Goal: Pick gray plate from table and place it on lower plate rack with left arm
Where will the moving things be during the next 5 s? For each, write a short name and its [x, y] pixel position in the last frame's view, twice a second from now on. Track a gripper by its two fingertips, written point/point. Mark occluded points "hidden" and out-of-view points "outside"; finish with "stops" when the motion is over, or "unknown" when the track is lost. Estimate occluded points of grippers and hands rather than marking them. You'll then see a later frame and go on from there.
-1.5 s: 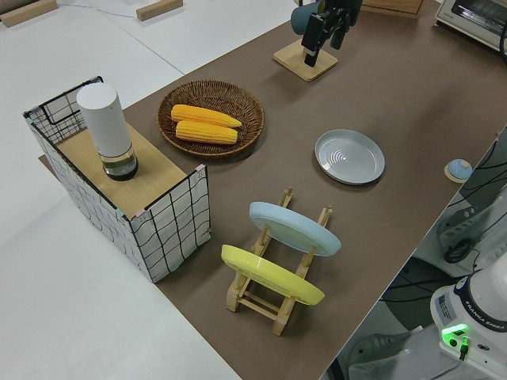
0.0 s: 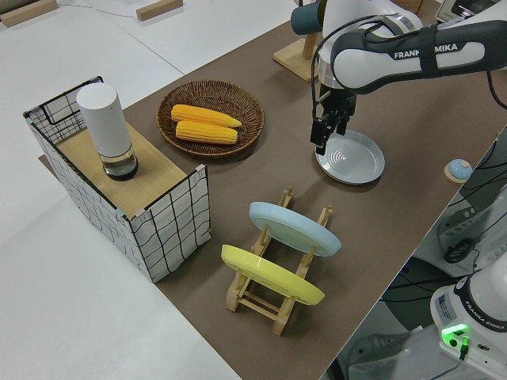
gray plate: [350, 157] [350, 157] [350, 157] [347, 153] [342, 147] [335, 148] [328, 155] [321, 162] [315, 170] [310, 179] [308, 187]
black robot gripper: [320, 153]/[341, 134] [324, 166]/[341, 149] [327, 179]/[341, 165] [328, 176]/[338, 165] [327, 162]/[333, 156] [323, 156]/[327, 151] [317, 154]/[321, 150] [311, 153]/[315, 149] [307, 159]/[311, 154] [304, 166]/[307, 161] [302, 169]/[306, 167]

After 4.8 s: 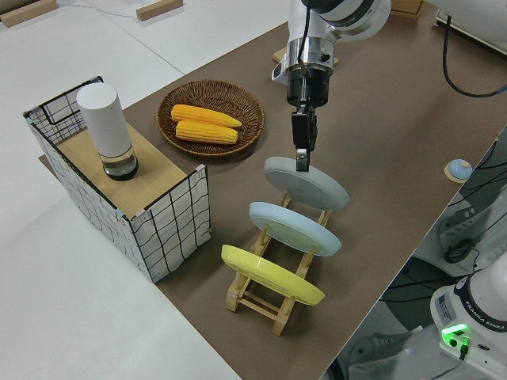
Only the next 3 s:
gray plate: [307, 184] [311, 192] stops
black robot gripper: [302, 170]/[304, 165] [301, 168]/[308, 170] [308, 155]/[318, 159] [314, 128]/[327, 126] [319, 97]/[336, 87] [324, 66]/[346, 50] [336, 49]/[360, 31]

